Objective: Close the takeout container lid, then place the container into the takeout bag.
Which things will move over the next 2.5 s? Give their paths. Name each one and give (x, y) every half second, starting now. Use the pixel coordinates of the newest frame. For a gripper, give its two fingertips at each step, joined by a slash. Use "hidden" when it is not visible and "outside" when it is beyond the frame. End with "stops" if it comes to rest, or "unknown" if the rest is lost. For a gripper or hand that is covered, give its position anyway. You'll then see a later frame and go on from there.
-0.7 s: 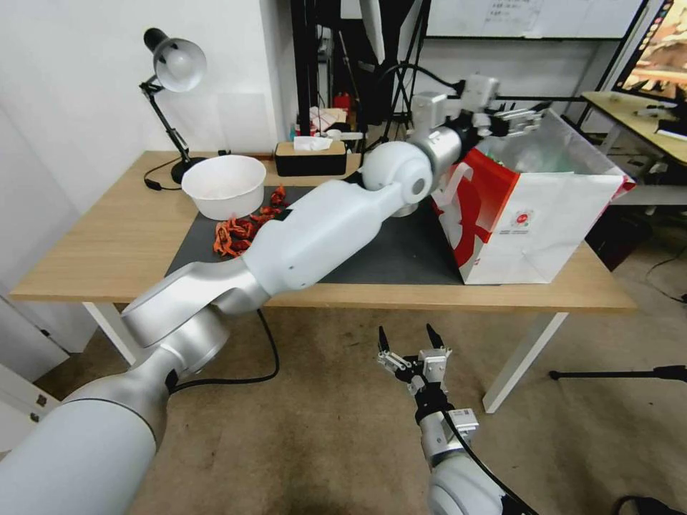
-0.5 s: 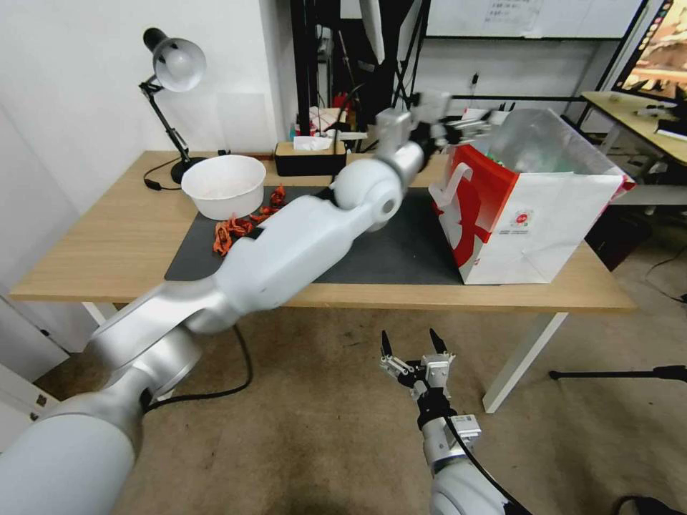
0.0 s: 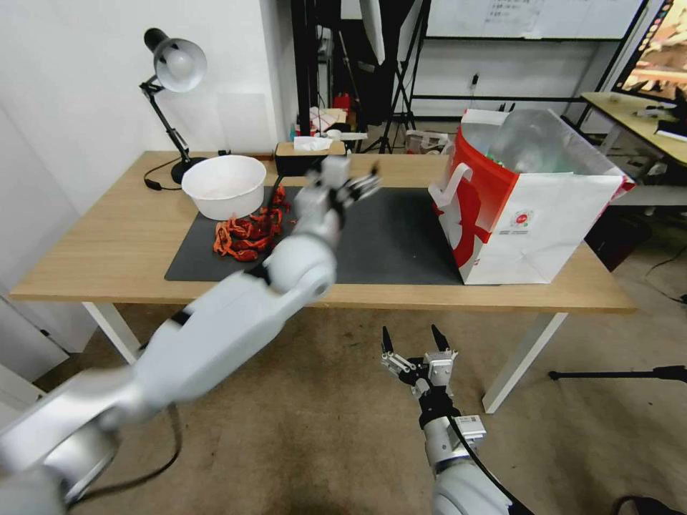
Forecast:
robot's left gripper: (319, 162)/(366, 168) (241, 218)/(289, 222) (225, 276)/(275, 278) (216, 303)/(265, 304) stops
robot's right gripper: (431, 326)/(384, 328) (439, 316)/(390, 319) (450, 316)/(399, 318) stops

